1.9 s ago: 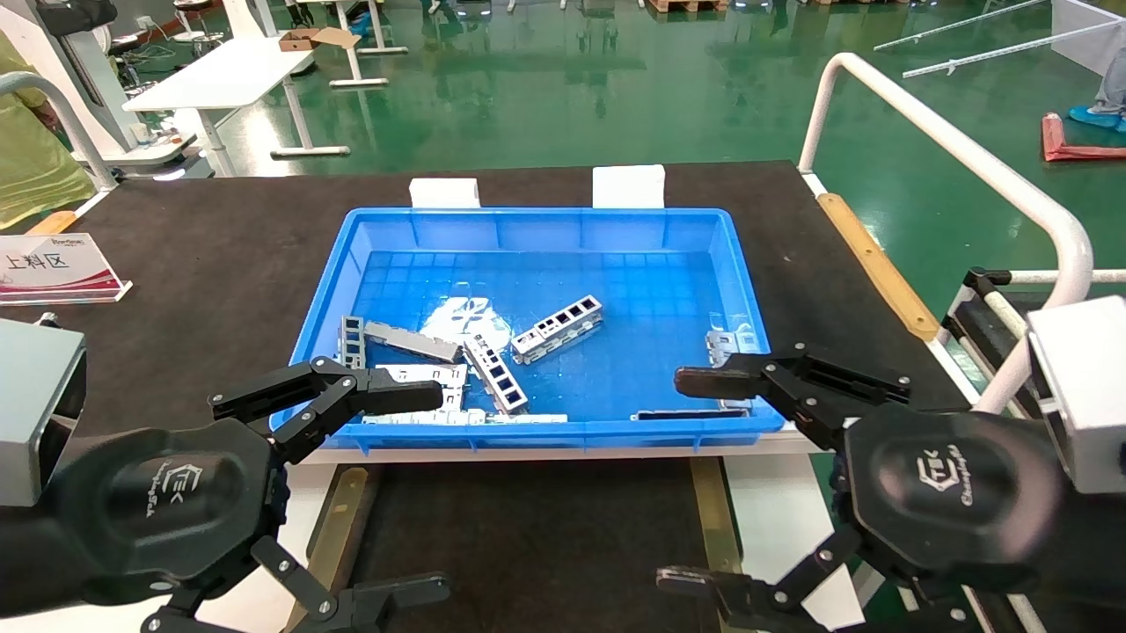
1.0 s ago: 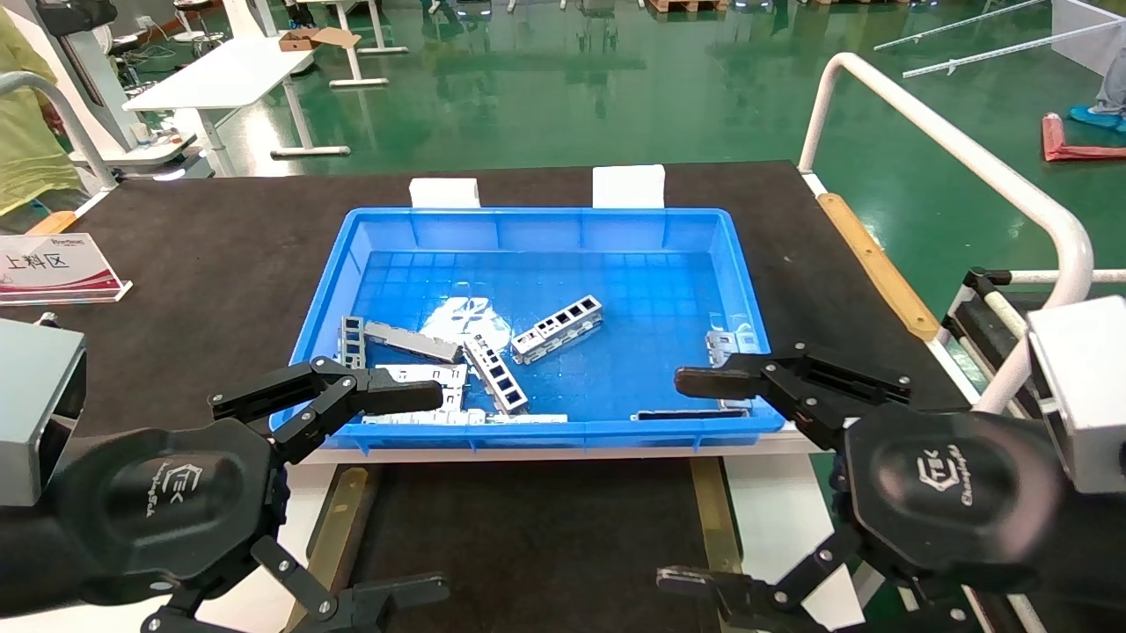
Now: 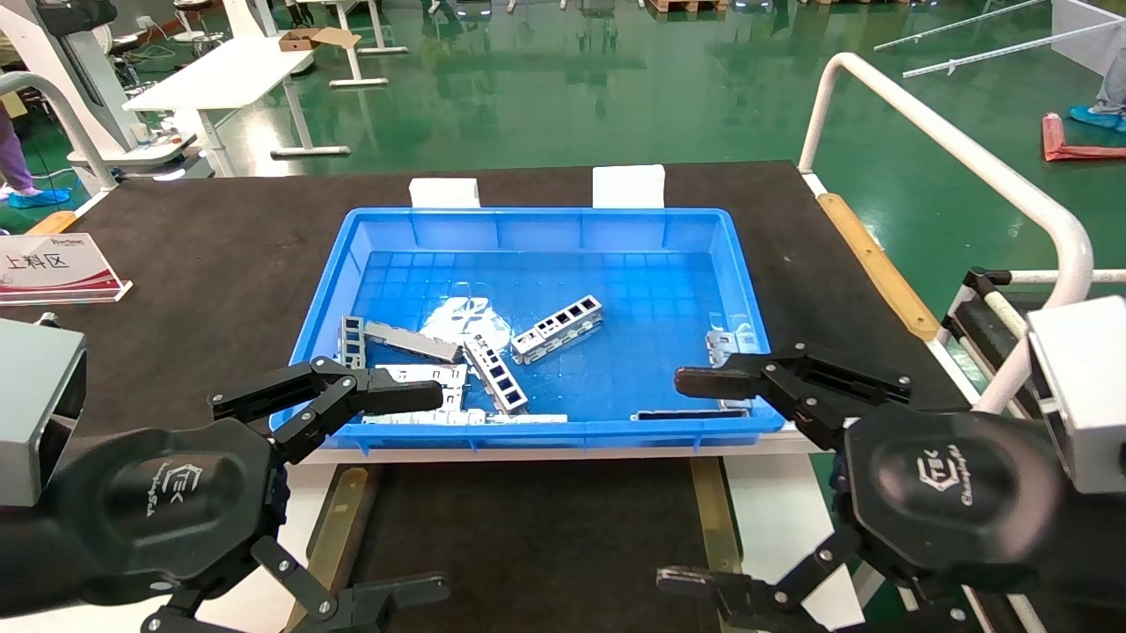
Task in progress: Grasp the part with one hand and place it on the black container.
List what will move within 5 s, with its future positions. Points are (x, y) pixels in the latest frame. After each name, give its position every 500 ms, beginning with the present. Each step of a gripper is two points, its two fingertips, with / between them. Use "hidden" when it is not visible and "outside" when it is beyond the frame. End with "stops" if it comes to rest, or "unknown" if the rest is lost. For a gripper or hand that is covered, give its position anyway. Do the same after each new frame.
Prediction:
perforated silver metal bracket: (556, 329) (556, 329) (556, 329) (556, 329) (556, 329) (556, 329) (556, 329) (556, 329) (556, 329) (564, 320) (585, 299)
robot's left gripper: (431, 561)/(427, 410) (449, 523)/(438, 388) (494, 436)/(469, 335) (543, 371)/(509, 296) (566, 315)/(525, 263) (567, 311)/(524, 268) (569, 331)/(526, 288) (567, 343)/(524, 302) (565, 346)/(526, 310) (558, 341)/(534, 320) (565, 322)/(555, 312)
robot's right gripper: (731, 560)/(734, 408) (731, 560)/(734, 408) (731, 560)/(734, 408) (731, 560)/(734, 408) (731, 560)/(734, 408) (731, 560)/(734, 408) (731, 560)/(734, 408) (731, 559)/(734, 408) (722, 546)/(726, 416) (707, 514)/(711, 438) (702, 485)/(703, 463)

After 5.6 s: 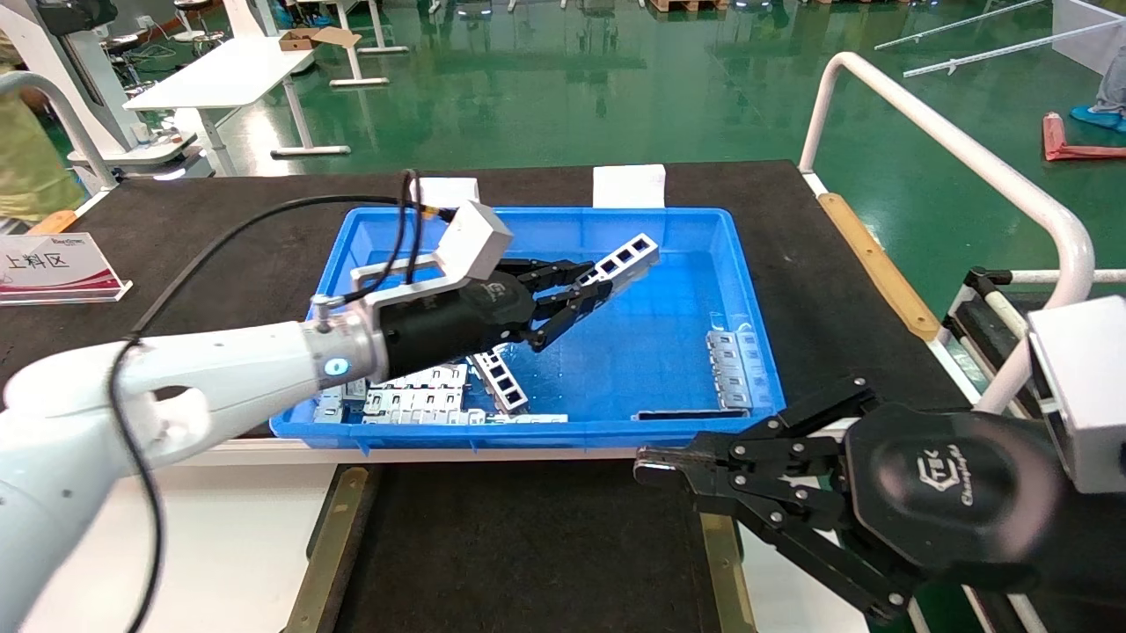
perforated silver metal bracket: (611, 273) (640, 387) (600, 516) (558, 570) (538, 531) (537, 515) (541, 510) (544, 512) stops
robot's left gripper: (596, 293)/(588, 282) (606, 390)/(599, 376) (573, 536)/(566, 522) (547, 567)/(537, 559) (535, 530)/(524, 527) (532, 512)/(521, 512) (535, 510)/(525, 512) (538, 512)/(526, 515) (548, 507)/(524, 510) (549, 530)/(505, 521) (517, 554)/(467, 527)
robot's right gripper: (701, 478)/(702, 470) (701, 478)/(702, 470) (701, 478)/(702, 470) (701, 478)/(702, 470) (701, 478)/(702, 470) (701, 478)/(702, 470) (701, 478)/(702, 470) (701, 480)/(702, 468) (704, 502)/(707, 448) (717, 537)/(721, 422) (729, 557)/(732, 409)

